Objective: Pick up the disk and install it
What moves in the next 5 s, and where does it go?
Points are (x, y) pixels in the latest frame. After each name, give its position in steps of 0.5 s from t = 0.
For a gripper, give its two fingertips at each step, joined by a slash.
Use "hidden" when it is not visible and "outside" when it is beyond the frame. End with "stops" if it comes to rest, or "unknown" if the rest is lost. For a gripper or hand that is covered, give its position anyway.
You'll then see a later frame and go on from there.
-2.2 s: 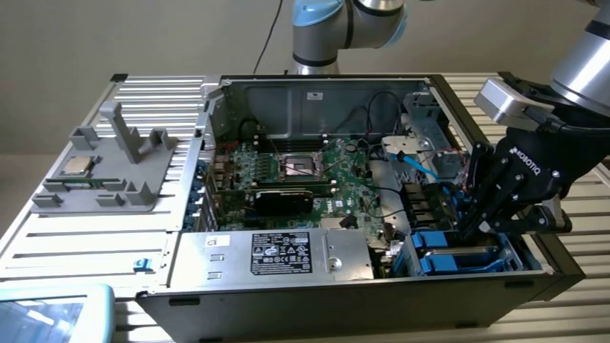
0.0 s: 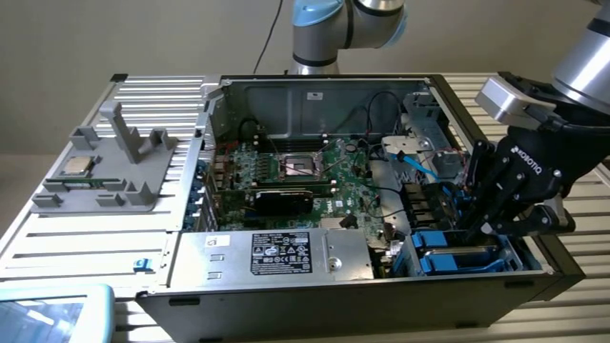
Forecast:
gripper: (467, 227)/(473, 238) (465, 226)/(472, 236) (468, 221)/(475, 231) (475, 213)/(482, 223) (481, 210)/(488, 220) (487, 204)/(495, 214) (490, 197)/(498, 207) (492, 190)/(501, 200) stops

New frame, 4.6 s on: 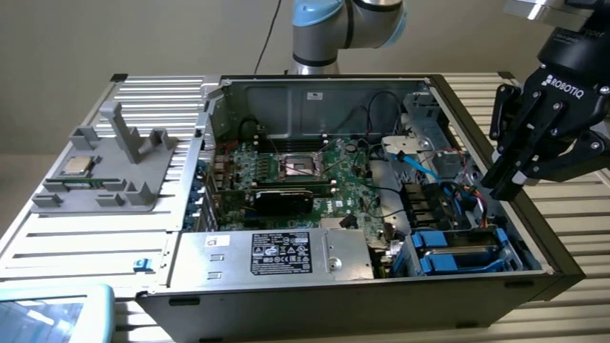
gripper: (493, 187)/(502, 196) (493, 187)/(502, 196) (491, 187)/(500, 196) (481, 189)/(490, 198) (477, 187)/(485, 196) (471, 187)/(479, 196) (463, 187)/(471, 196) (462, 188)/(469, 196) (460, 190)/(467, 198) stops

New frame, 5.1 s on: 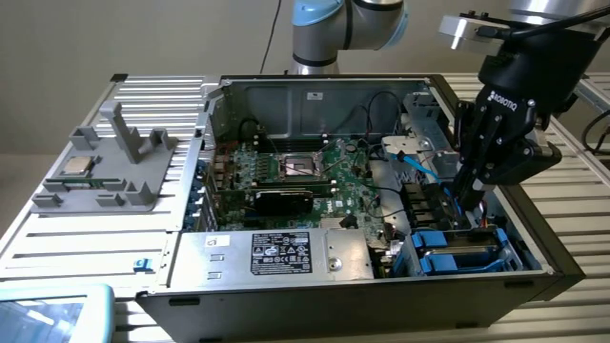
gripper: (461, 195)/(468, 203) (459, 197)/(466, 205) (461, 200)/(464, 203) (461, 200)/(463, 203) (461, 200)/(463, 203) (461, 200)/(463, 203) (460, 199)/(463, 203) (460, 201)/(462, 204) (460, 207)/(462, 210) (460, 213)/(462, 217) (459, 218)/(461, 222)

